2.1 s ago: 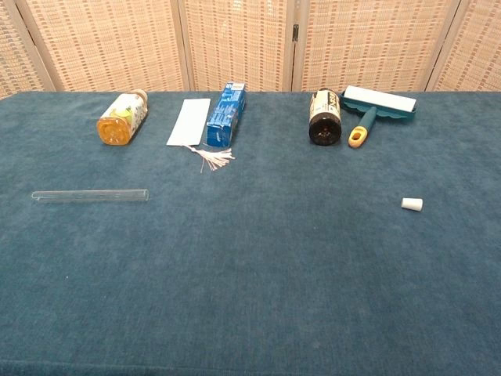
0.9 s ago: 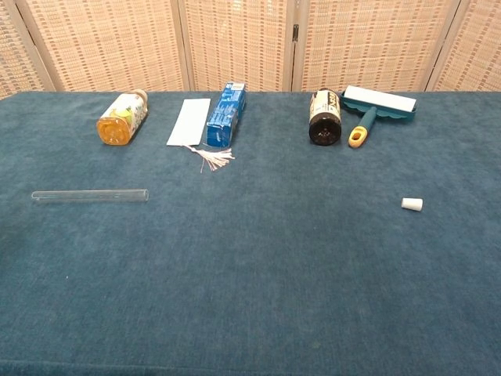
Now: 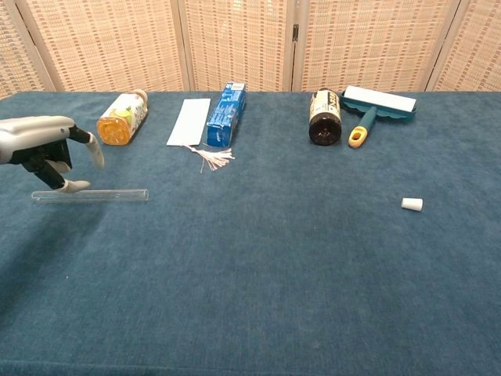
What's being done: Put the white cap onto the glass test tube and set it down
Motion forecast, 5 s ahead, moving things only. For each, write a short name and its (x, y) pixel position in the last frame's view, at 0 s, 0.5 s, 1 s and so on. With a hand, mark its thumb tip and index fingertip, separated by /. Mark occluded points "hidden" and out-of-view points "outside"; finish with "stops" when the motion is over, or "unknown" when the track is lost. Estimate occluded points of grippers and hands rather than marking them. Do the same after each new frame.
glass test tube: (90, 195) (90, 195) (90, 195) (90, 195) (90, 196) (84, 193) (79, 179) (75, 167) (75, 170) (71, 175) (74, 179)
left robot hand: (88, 184)/(101, 166) (99, 193)/(106, 179) (99, 199)/(105, 185) (96, 203)/(101, 190) (99, 204)/(103, 193) (97, 198)/(96, 186) (89, 185)/(90, 172) (82, 175)/(83, 159) (81, 178)/(84, 162) (78, 183)/(79, 167) (79, 186)/(81, 171)
right robot hand: outside outside outside outside outside outside outside outside (497, 166)/(478, 178) (474, 182)/(437, 197) (460, 187)/(427, 204)

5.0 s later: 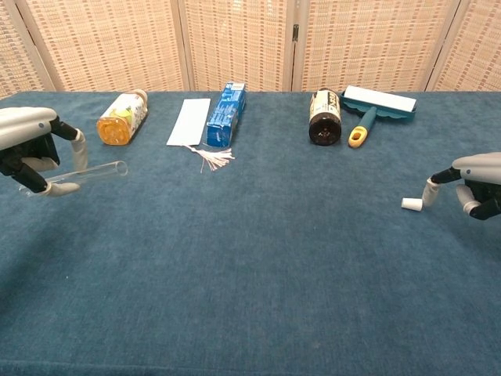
glass test tube: (74, 179) (75, 180) (75, 180) (77, 180) (78, 182) (79, 184) (79, 186) (78, 190) (78, 194) stops
white cap: (412, 204) (404, 201) (397, 197) stops
left robot hand: (79, 186)/(81, 171) (80, 188)/(82, 172) (81, 188)/(82, 172) (82, 189)/(83, 173) (83, 190)/(84, 175) (83, 192)/(85, 177) (83, 195)/(85, 179) (83, 198)/(85, 183) (83, 202)/(84, 187) stops
right robot hand: (460, 187)/(427, 204) (439, 177)/(414, 200) (440, 162)/(405, 179) (469, 127)/(424, 143) (469, 163)/(425, 135) (459, 185)/(425, 138) (442, 185)/(421, 155) (420, 193)/(408, 175) (410, 200)/(399, 184) (406, 203)/(396, 188) (403, 203)/(394, 191)

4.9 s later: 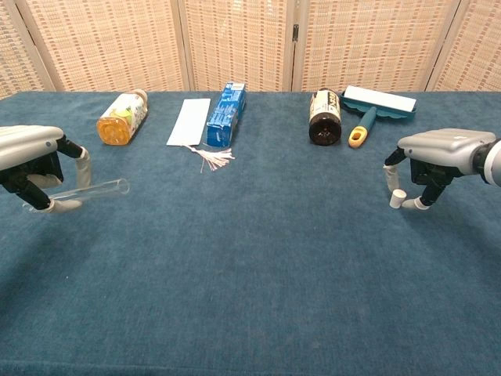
glass test tube: (76, 196) (76, 195) (84, 176) (114, 139) (162, 124) (192, 122) (205, 120) (209, 120) (210, 120) (206, 120) (201, 122)
white cap: (398, 198) (398, 199) (392, 178) (372, 115) (321, 47) (278, 40) (260, 46) (258, 52) (255, 60) (254, 67) (258, 78)
left robot hand: (81, 204)/(83, 189) (81, 203)/(83, 188) (88, 184)/(90, 170) (116, 146)/(117, 131) (163, 134)/(164, 120) (193, 129)/(191, 117) (205, 129)/(205, 116) (209, 129)/(209, 116) (212, 128)/(210, 115) (208, 128)/(207, 115) (206, 129)/(205, 116)
right robot hand: (403, 204)/(394, 191) (401, 201)/(394, 192) (396, 180)/(389, 170) (378, 118)/(370, 106) (330, 50)/(323, 36) (287, 43)/(279, 27) (270, 49)/(262, 34) (267, 55)/(260, 40) (263, 63)/(256, 48) (260, 73)/(253, 57) (260, 84)/(251, 61)

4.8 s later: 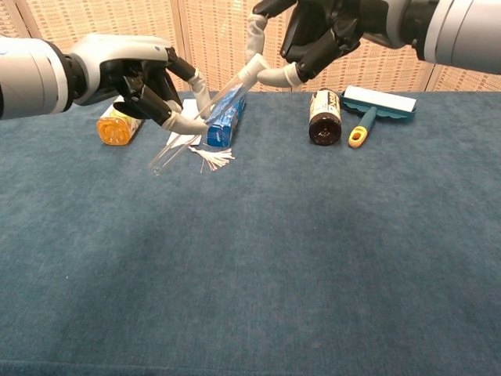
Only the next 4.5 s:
glass test tube: (204, 120) (197, 126) (181, 142) (188, 171) (197, 191) (198, 202) (198, 207) stops
white cap: (254, 70) (265, 91) (250, 128) (253, 176) (258, 204) (258, 215) stops
left robot hand: (207, 128)/(205, 115) (205, 132)/(204, 118) (189, 149)/(189, 135) (196, 179)/(198, 165) (204, 200)/(206, 187) (205, 209)/(208, 196) (186, 198)/(197, 175) (117, 151)/(132, 120) outside outside
right robot hand: (259, 76)/(252, 61) (262, 96)/(249, 60) (306, 73)/(288, 31) (346, 60)/(327, 18) (366, 60)/(349, 18) (373, 63)/(355, 21) (401, 65)/(382, 24) (464, 84)/(449, 45) outside outside

